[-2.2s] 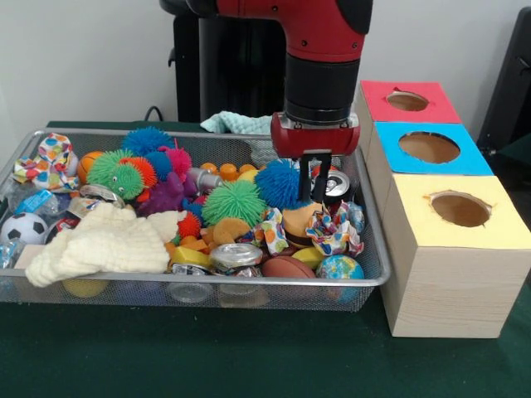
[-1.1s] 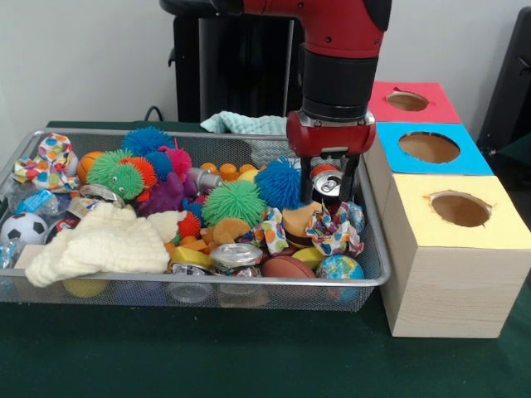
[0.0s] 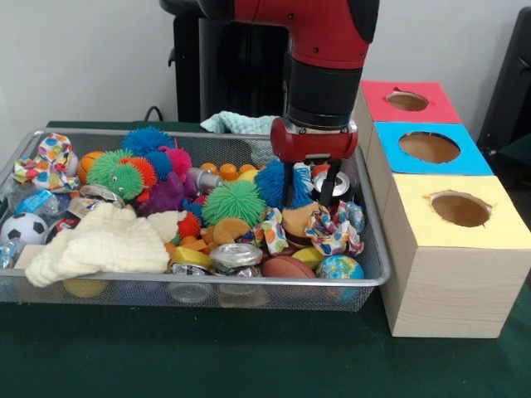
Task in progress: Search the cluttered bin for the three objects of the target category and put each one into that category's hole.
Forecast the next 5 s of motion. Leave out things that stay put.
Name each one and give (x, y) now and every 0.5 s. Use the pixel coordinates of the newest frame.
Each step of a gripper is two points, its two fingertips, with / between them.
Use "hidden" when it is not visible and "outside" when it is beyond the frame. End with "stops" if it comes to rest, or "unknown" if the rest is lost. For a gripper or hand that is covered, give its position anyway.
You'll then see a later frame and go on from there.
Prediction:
robot gripper: (287, 206)/(324, 206) (265, 206)/(304, 206) (241, 214)/(280, 214) (232, 224)/(271, 223) (233, 228)/(273, 225) (236, 228)/(276, 223) (246, 216)/(286, 211) (320, 206)/(363, 191) (347, 201)/(385, 188) (343, 207)/(381, 194) (339, 202)/(375, 191)

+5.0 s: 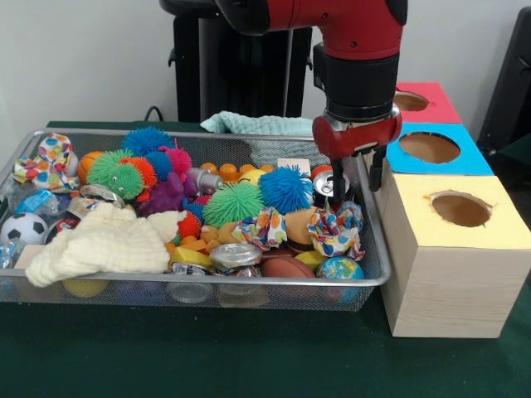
robot gripper: (339, 202)/(375, 191) (315, 197)/(349, 190) (290, 184)/(326, 182) (273, 175)/(310, 174) (256, 167)/(295, 167) (260, 173)/(296, 172) (241, 188)/(279, 187) (239, 191)/(276, 188) (260, 202)/(300, 199) (281, 207)/(320, 204) (291, 211)/(329, 206)

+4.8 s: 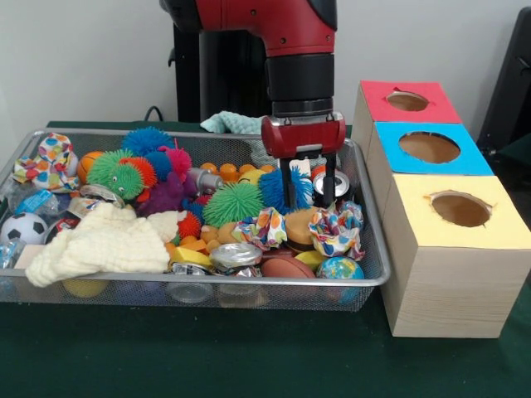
robot gripper: (290, 207)/(329, 203) (294, 216)/(330, 211) (292, 217)/(328, 210) (292, 215)/(328, 209) (285, 216)/(322, 212) (272, 221)/(311, 219) (263, 222)/(303, 221) (260, 217)/(299, 216) stops

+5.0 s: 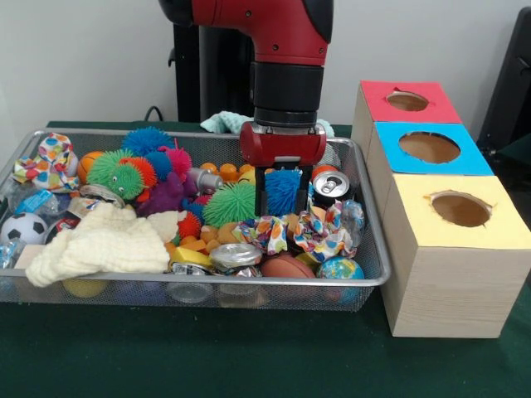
robot gripper: (261, 216)/(300, 215) (261, 216)/(300, 216) (261, 217)/(300, 216) (260, 220)/(299, 219) (257, 226)/(297, 226) (258, 229)/(298, 228) (258, 228)/(298, 228) (263, 224)/(302, 225) (260, 220)/(300, 221) (252, 218)/(291, 219) (247, 218)/(287, 220)

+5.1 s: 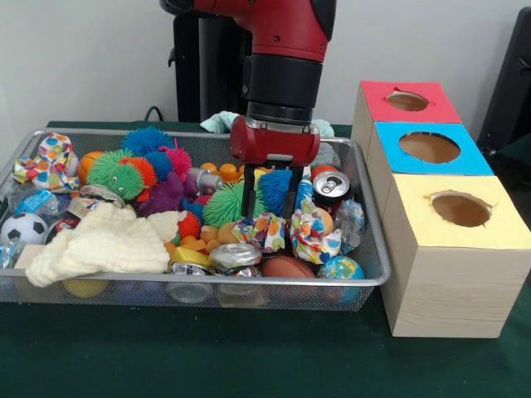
robot gripper: (246, 218)/(286, 220) (239, 219)/(280, 220) (245, 213)/(284, 213) (252, 208)/(291, 208) (257, 210)/(296, 210) (260, 211)/(298, 211) (265, 211)/(303, 210) (263, 210)/(302, 209) (261, 210)/(300, 209) (256, 210)/(295, 209) (252, 210)/(292, 209)

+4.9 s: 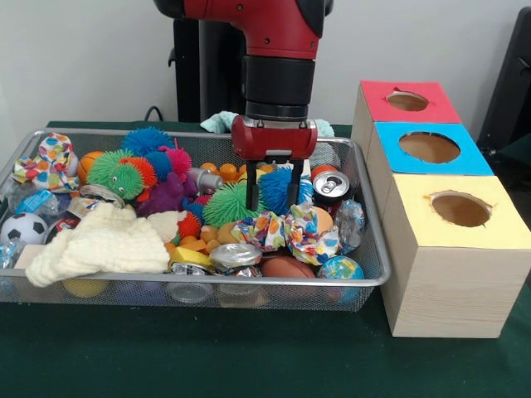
robot gripper: (252, 210)/(292, 209) (251, 211)/(291, 210) (253, 217)/(294, 216) (257, 225)/(299, 223) (263, 226)/(305, 224) (271, 225)/(313, 223) (266, 224)/(307, 222) (254, 224)/(296, 223) (236, 226)/(277, 227) (229, 229)/(271, 231) (234, 228)/(274, 230)

